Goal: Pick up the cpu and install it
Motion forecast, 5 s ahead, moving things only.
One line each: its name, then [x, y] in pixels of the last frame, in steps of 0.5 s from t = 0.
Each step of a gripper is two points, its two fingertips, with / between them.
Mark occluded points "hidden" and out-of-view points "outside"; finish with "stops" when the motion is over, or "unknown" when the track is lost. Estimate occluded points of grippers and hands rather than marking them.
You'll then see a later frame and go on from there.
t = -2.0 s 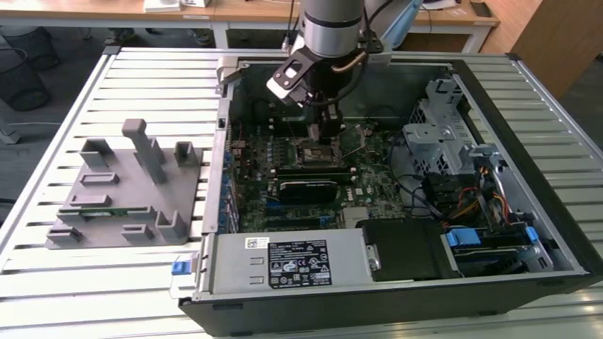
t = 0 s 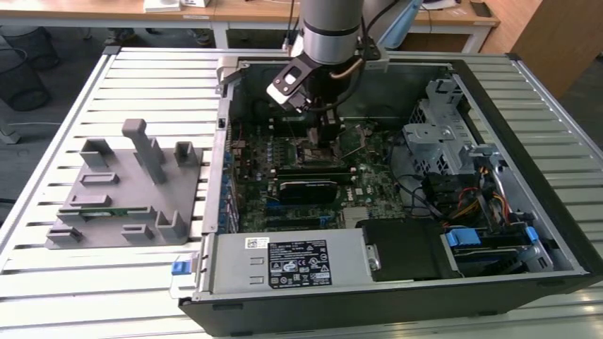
square silver CPU: [320, 137] [319, 140] [318, 142] [317, 144] [317, 146] stops
gripper: [322, 150]/[318, 133] [321, 153]/[317, 136] [318, 155]/[316, 138] [318, 158]/[316, 141] [317, 159]/[315, 143] stops

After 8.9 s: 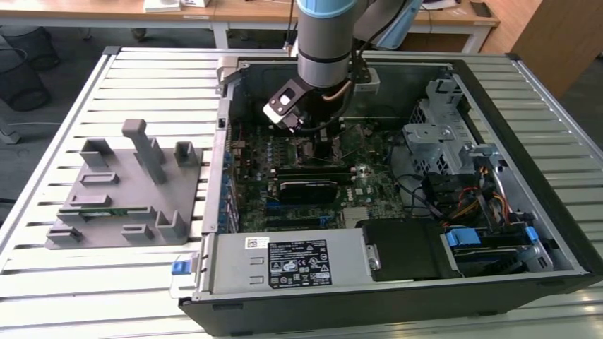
gripper: [317, 164]/[315, 147] [317, 164]/[315, 145] [318, 161]/[315, 143] [317, 155]/[316, 147] [317, 150]/[317, 148] [317, 147]/[317, 147] [317, 146]/[317, 145] [317, 144]/[317, 144] [318, 141]/[318, 141] stops

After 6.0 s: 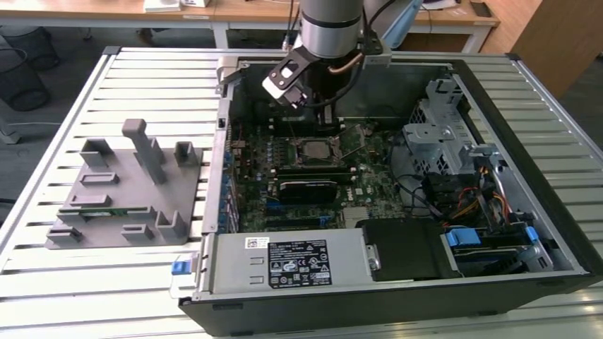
gripper: [319, 139]/[319, 139] [322, 133]/[322, 132] [334, 132]/[334, 132] [342, 132]/[342, 132] [349, 132]/[349, 132] [353, 133]/[353, 133] [357, 133]/[357, 133] [363, 133]/[363, 133] [365, 133]/[365, 133] [368, 134]/[368, 133] [371, 135]/[371, 134]

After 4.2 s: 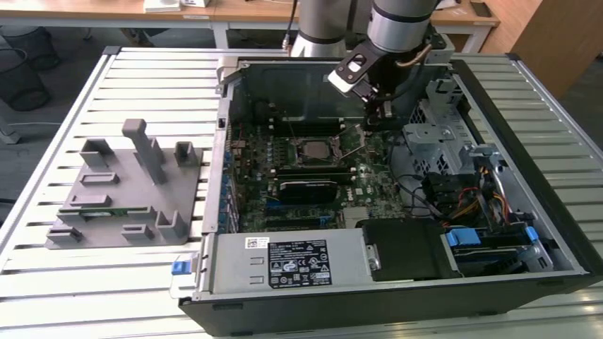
metal CPU socket cover frame: [351, 140] [351, 140] [351, 140] [351, 140] [351, 140] [350, 140] [349, 139] [345, 139] [340, 139] [335, 140] [329, 142]
gripper: [367, 133]/[367, 133] [369, 134]/[369, 134] [372, 135]/[372, 135] [372, 137]/[372, 137] [371, 139]/[371, 139] [368, 139]/[368, 139] [366, 137]/[366, 137] [361, 137]/[361, 137] [355, 137]/[355, 137] [348, 137]/[348, 137] [341, 137]/[341, 137]

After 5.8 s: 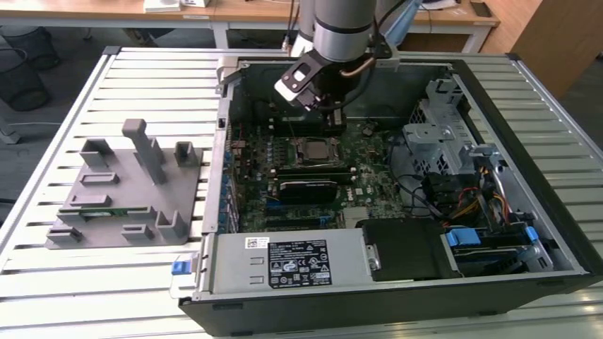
gripper: [326, 139]/[326, 139] [317, 141]/[317, 141] [314, 143]/[314, 143] [309, 147]/[309, 147] [306, 150]/[306, 149] [305, 152]/[305, 152] [305, 153]/[305, 153] [305, 154]/[305, 154] [307, 154]/[307, 154] [308, 154]/[308, 153] [309, 148]/[309, 147]

